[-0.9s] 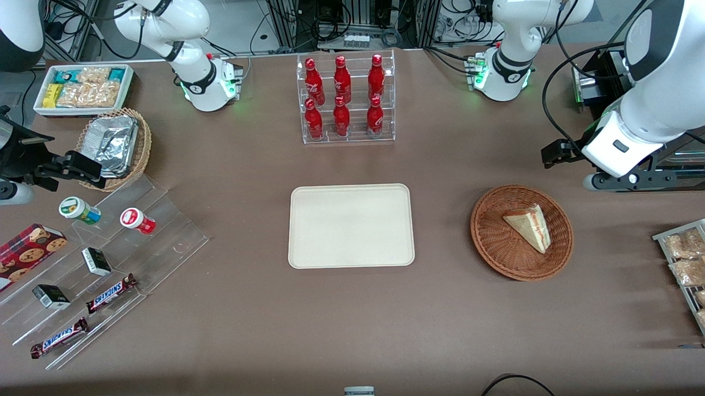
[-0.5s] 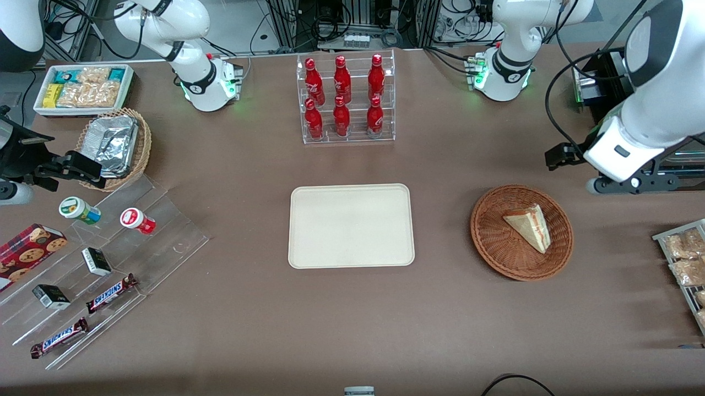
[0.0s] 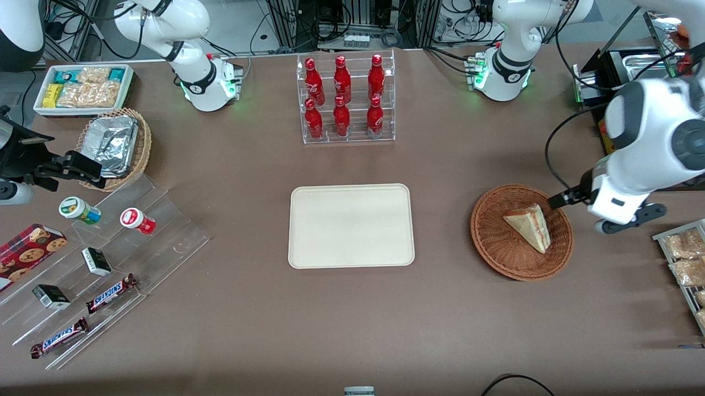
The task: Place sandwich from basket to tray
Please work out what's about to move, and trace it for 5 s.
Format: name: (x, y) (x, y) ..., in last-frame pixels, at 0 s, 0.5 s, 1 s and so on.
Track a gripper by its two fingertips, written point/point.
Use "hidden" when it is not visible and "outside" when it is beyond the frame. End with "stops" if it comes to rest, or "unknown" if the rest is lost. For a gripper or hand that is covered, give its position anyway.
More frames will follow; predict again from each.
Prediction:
triangular sandwich: (530, 227) (530, 227) (530, 227) (530, 227) (510, 206) (454, 196) (377, 205) (351, 217) stops
gripper: (553, 205)/(586, 192) (532, 218)/(556, 201) (524, 221)/(546, 205) (528, 221)/(537, 214) (533, 199)/(537, 197) (447, 177)/(452, 175) (367, 184)/(372, 184) (348, 204)/(352, 203) (341, 211)/(361, 210) (399, 199)/(435, 187) (493, 185)/(534, 174)

